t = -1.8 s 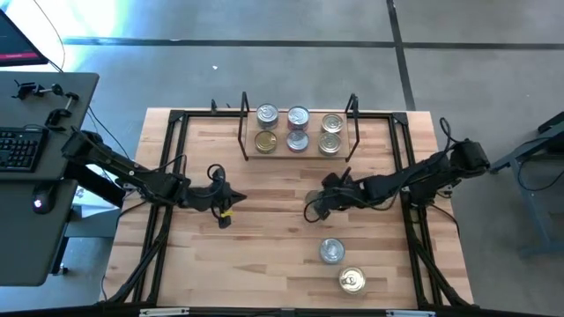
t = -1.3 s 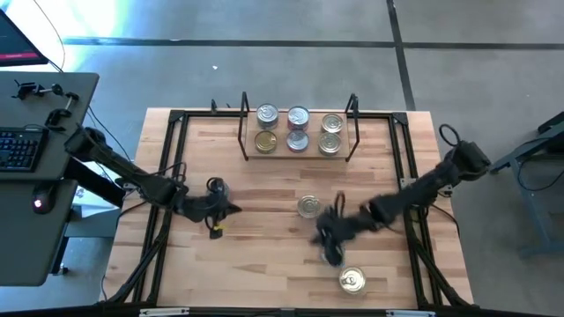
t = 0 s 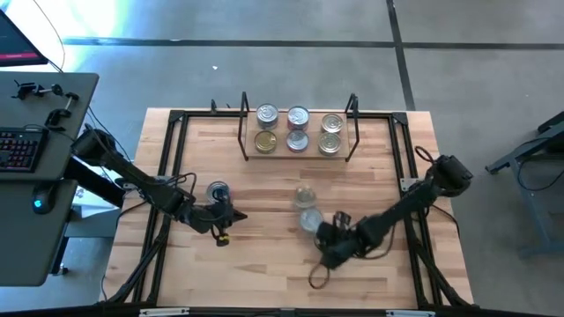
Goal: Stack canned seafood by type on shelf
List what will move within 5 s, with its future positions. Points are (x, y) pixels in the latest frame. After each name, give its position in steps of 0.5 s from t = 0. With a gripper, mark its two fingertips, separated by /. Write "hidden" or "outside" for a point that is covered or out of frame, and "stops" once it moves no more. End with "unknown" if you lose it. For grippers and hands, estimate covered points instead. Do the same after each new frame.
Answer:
gold-lid can with blue and pink label: (305, 197) (300, 187) (293, 183) (283, 189) (273, 194) (271, 195) (271, 194) (269, 195) (269, 200) stops
silver can with green-blue label: (311, 220) (304, 211) (301, 205) stops
robot's left gripper: (247, 217)/(247, 217) (255, 214)/(255, 214) (233, 195)/(233, 196) (246, 215)/(246, 215) (257, 219)/(257, 219) (265, 207)/(264, 214) (268, 201)/(268, 207) (269, 205)/(269, 205) stops
robot's right gripper: (323, 239)/(323, 239) (308, 210)/(308, 210) (301, 179)/(301, 179) (268, 199)/(268, 199) (287, 216)/(287, 216) (312, 228)/(312, 228) (315, 219)/(315, 219) (289, 212)/(289, 203) (288, 212)/(287, 200) (282, 217)/(281, 200) (273, 211)/(273, 196)

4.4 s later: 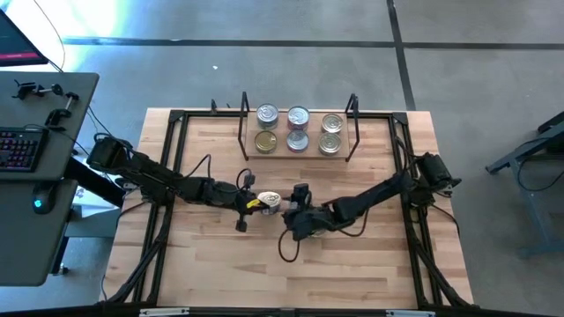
gold-lid can with blue and pink label: (269, 203) (269, 201) (267, 201) (266, 200) (267, 195) (265, 198) (264, 201) (259, 204) (244, 210) stops
robot's left gripper: (269, 207)/(269, 207) (270, 206)/(270, 206) (267, 201)/(267, 201) (256, 198)/(256, 205) (270, 192)/(270, 206) (273, 191)/(272, 205) (272, 197)/(271, 206) (262, 194)/(263, 204) (245, 201)/(243, 213) stops
robot's right gripper: (282, 214)/(283, 199) (275, 211)/(274, 195) (271, 206)/(272, 197) (272, 204)/(274, 195) (275, 201)/(276, 192) (275, 204)/(276, 194) (271, 214)/(271, 202) (286, 213)/(290, 194) (274, 228)/(274, 208) (257, 221)/(259, 199) (250, 217)/(251, 201)

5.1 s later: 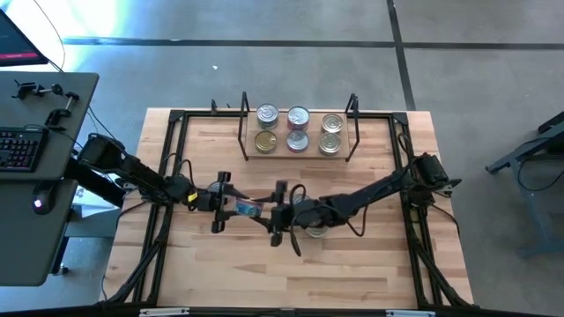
gold-lid can with blue and pink label: (248, 208) (283, 172) (314, 140) (328, 124) hidden hidden (334, 119) stops
silver can with green-blue label: (301, 206) (301, 206) (301, 206) (301, 206) (301, 206) (301, 206) (301, 206) (300, 206) (287, 208) (279, 209) (281, 209)
robot's left gripper: (249, 199)/(247, 212) (252, 188)/(253, 203) (252, 187)/(253, 202) (252, 189)/(253, 204) (252, 192)/(253, 207) (252, 192)/(253, 208) (251, 194)/(252, 210) (280, 212)/(276, 223) (285, 194)/(283, 202) (265, 205)/(262, 214) (279, 218)/(275, 226)
robot's right gripper: (251, 216)/(252, 201) (275, 198)/(279, 187) (315, 134)/(319, 126) (327, 122)/(329, 113) (331, 128)/(333, 116) (327, 130)/(329, 118) (297, 167)/(300, 155) (323, 202)/(326, 194) (299, 208)/(301, 203) (273, 219)/(274, 213) (294, 216)/(296, 210)

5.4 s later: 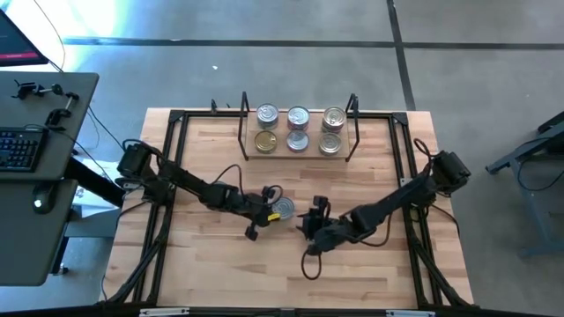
silver can with green-blue label: (283, 209) (275, 208) (270, 209) (272, 209) (274, 205) (277, 203) (276, 203) (273, 204) (272, 208) (273, 207) (274, 201)
robot's left gripper: (278, 218)/(278, 219) (272, 215)/(272, 215) (266, 213)/(266, 213) (270, 207)/(269, 209) (281, 197)/(278, 211) (279, 194)/(276, 206) (275, 198)/(274, 205) (272, 198)/(271, 206) (268, 202)/(266, 210) (277, 195)/(274, 210) (278, 203)/(275, 211)
robot's right gripper: (297, 225)/(298, 217) (291, 221)/(291, 208) (277, 214)/(277, 201) (277, 212)/(278, 205) (282, 208)/(284, 202) (281, 208)/(283, 201) (282, 209)/(286, 197) (287, 215)/(292, 202) (274, 219)/(276, 209) (277, 211)/(279, 204) (277, 210)/(279, 203)

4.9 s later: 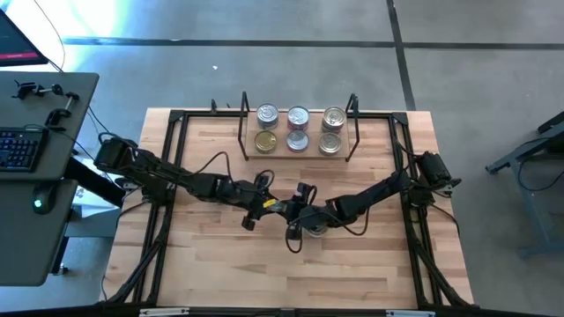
silver can with green-blue label: (275, 206) (268, 181) (268, 150) (268, 139) stops
silver can with pink label: (219, 193) (219, 193) (219, 193) (219, 193) (219, 193) (219, 193) (219, 193) (219, 193) (225, 195) (251, 204) (253, 206)
robot's left gripper: (278, 201)/(274, 212) (267, 179)/(267, 185) (268, 139)/(269, 146) (267, 135)/(266, 142) (268, 137)/(266, 148) (269, 136)/(267, 151) (273, 137)/(273, 153) (236, 179)/(238, 196) (210, 191)/(218, 201) (245, 196)/(247, 208) (240, 195)/(241, 203)
robot's right gripper: (277, 210)/(279, 202) (290, 206)/(296, 192) (305, 203)/(314, 190) (305, 203)/(314, 190) (305, 203)/(314, 190) (305, 203)/(314, 190) (304, 203)/(313, 190) (286, 215)/(292, 201) (284, 220)/(287, 204) (286, 219)/(289, 203) (271, 225)/(271, 219)

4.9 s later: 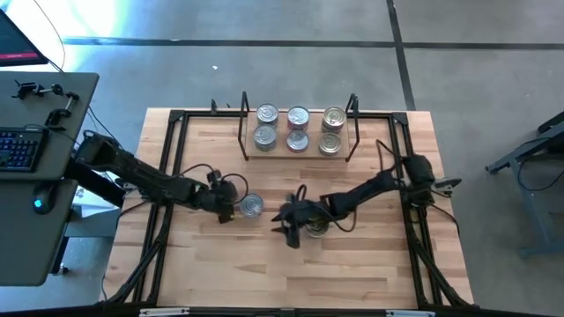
silver can with pink label: (251, 205) (261, 210) (262, 210) (260, 207) (260, 207) (262, 208) (263, 208) (269, 207) (292, 204) (305, 187) (307, 183)
robot's left gripper: (233, 189)/(236, 198) (250, 212)/(250, 219) (245, 199)/(246, 202) (251, 204)/(251, 204) (245, 197)/(245, 197) (247, 208)/(247, 208) (254, 213)/(253, 217) (263, 213)/(261, 218) (285, 213)/(285, 214) (301, 188)/(301, 188) (303, 198)/(301, 199)
robot's right gripper: (273, 231)/(273, 223) (280, 201)/(281, 199) (275, 224)/(275, 224) (274, 210)/(274, 210) (275, 221)/(275, 221) (285, 198)/(285, 198) (285, 214)/(285, 214) (299, 220)/(299, 220) (324, 230)/(324, 230) stops

